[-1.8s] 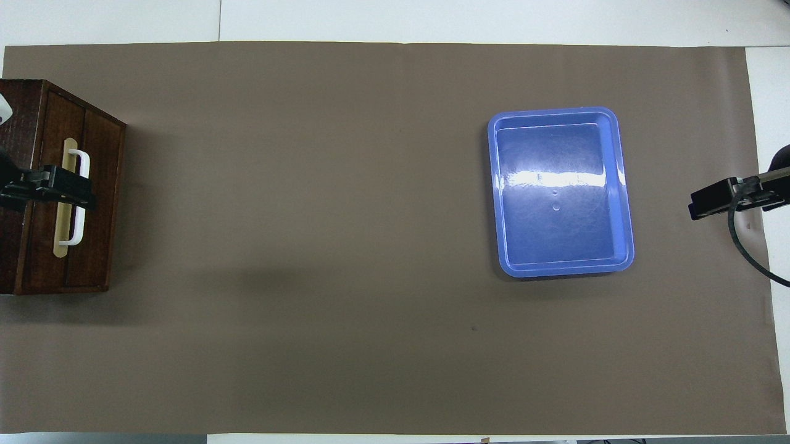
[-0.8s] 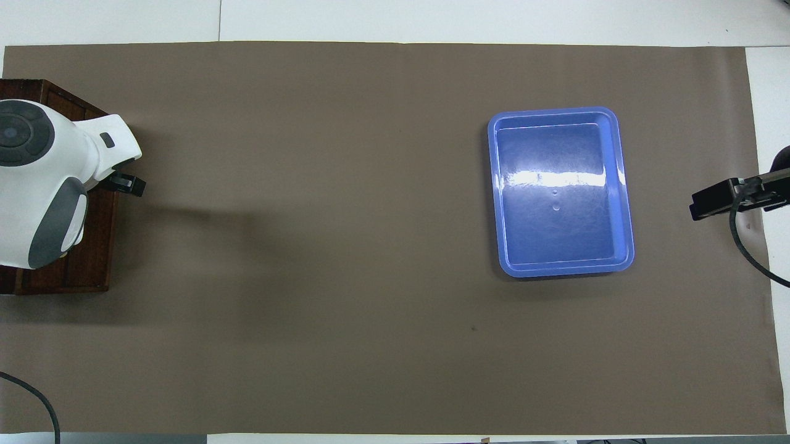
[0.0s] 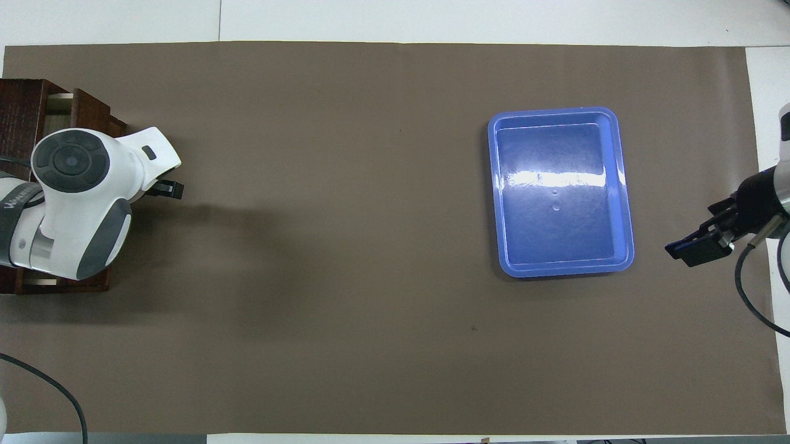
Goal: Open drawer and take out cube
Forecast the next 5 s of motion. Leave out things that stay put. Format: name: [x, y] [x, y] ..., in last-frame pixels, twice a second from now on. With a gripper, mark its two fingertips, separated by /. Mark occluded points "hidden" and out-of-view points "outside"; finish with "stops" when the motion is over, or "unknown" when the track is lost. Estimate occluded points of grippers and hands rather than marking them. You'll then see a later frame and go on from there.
wooden drawer with white handle: [64, 192] [92, 192] [102, 194] stops
yellow cube: hidden hidden hidden [122, 215] [122, 215] [122, 215] [122, 215] [116, 208] [146, 196] [212, 197] [292, 228]
robot's left gripper: [164, 188]/[112, 177] [228, 185]/[177, 180] [233, 181]/[181, 178] [178, 152]/[118, 164] [105, 153]/[59, 195] [101, 184]/[87, 236] [109, 189]/[105, 239] [107, 195]/[108, 224] [73, 169]/[72, 203] [211, 182]/[214, 214] [275, 213]/[279, 245]
robot's right gripper: [713, 213]/[672, 250] [644, 224]/[630, 276] [557, 221]/[561, 276] [488, 230]/[504, 284] [430, 235]/[447, 290] [397, 236]/[407, 291] [358, 244]/[365, 299] [344, 236]/[349, 291] [341, 232]/[346, 287] [337, 228]/[343, 283] [333, 221]/[342, 276]

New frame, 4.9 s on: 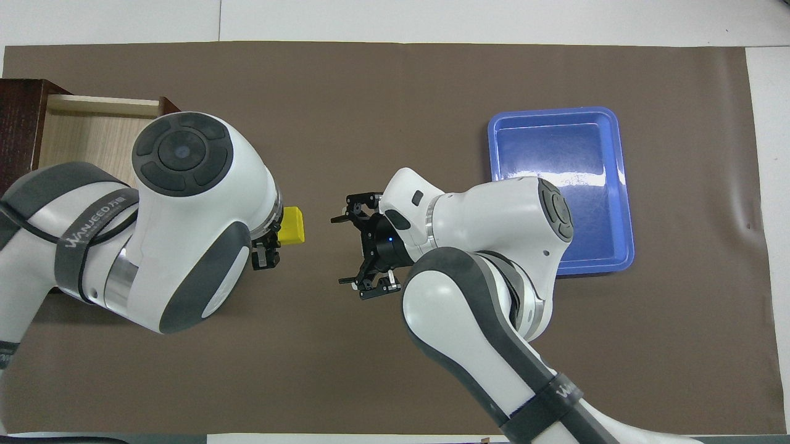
wooden drawer with white handle: [102, 194] [102, 194] [102, 194] [102, 194] [102, 194] [102, 194] [102, 194] [102, 194] [93, 191] [66, 189] [57, 192]
yellow cube: [288, 226] [313, 236] [322, 239] [323, 239] [323, 239] [325, 239] [364, 224] [443, 196] [522, 185] [563, 190] [558, 190]
robot's left gripper: [268, 209]/[271, 241] [294, 222]/[298, 254] [304, 225]/[309, 257] [303, 225]/[308, 257] [304, 226]/[309, 257] [294, 211]/[304, 261] [240, 187]/[247, 243] [188, 179]/[186, 229] [153, 172]/[149, 222] [78, 165]/[77, 216] [52, 168]/[47, 219]
robot's right gripper: [335, 222]/[342, 277] [325, 217]/[335, 270] [317, 215]/[328, 268] [315, 226]/[321, 258] [317, 226]/[322, 258] [319, 224]/[324, 256] [341, 214]/[347, 246] [434, 184]/[440, 215] [514, 173]/[517, 202] [555, 179]/[558, 206] [550, 179]/[553, 205]

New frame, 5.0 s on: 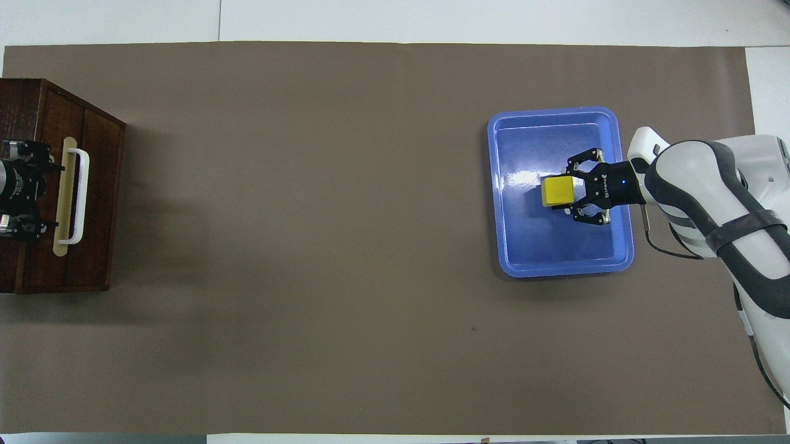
yellow cube: [558, 190] [543, 181] [537, 179] stops
robot's left gripper: [53, 168]/[47, 219] [48, 157]/[10, 206] [85, 210]/[20, 229] [83, 222]/[17, 230] [101, 219]/[35, 224] stops
robot's right gripper: [550, 179]/[552, 205] [536, 169]/[537, 195] [530, 166]/[530, 192] [532, 162]/[532, 196] [540, 158]/[541, 201] [555, 145]/[554, 194] [595, 148]/[589, 201] [676, 183]/[650, 236] [752, 219]/[687, 238] [745, 227]/[676, 229] [748, 213]/[678, 216]

